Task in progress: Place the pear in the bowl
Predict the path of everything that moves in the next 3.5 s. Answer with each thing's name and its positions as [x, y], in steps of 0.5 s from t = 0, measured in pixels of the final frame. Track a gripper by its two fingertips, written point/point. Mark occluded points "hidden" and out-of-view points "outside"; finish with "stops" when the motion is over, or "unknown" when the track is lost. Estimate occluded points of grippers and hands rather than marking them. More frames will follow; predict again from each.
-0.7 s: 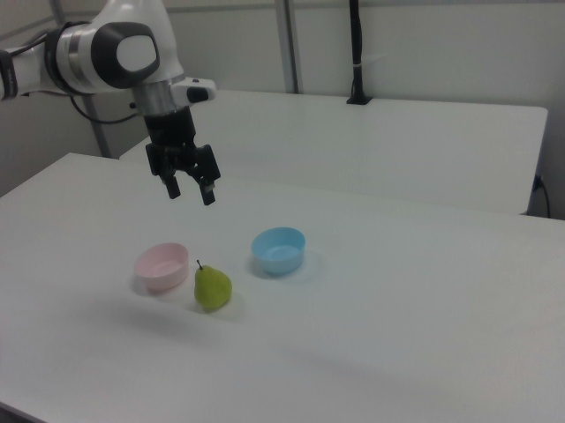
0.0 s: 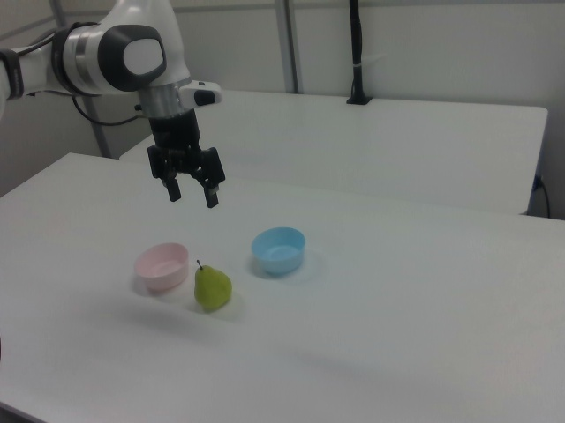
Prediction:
green pear: [213, 287] [213, 287] [213, 287] [204, 271] [195, 254] [185, 240] [174, 248] [167, 254]
gripper: [213, 206]/[179, 200] [211, 233]/[175, 229] [225, 273]/[189, 271] [224, 286]/[195, 286] [226, 275]/[198, 276] [198, 238]/[170, 237] [177, 253]/[151, 253] [182, 250]/[147, 250]

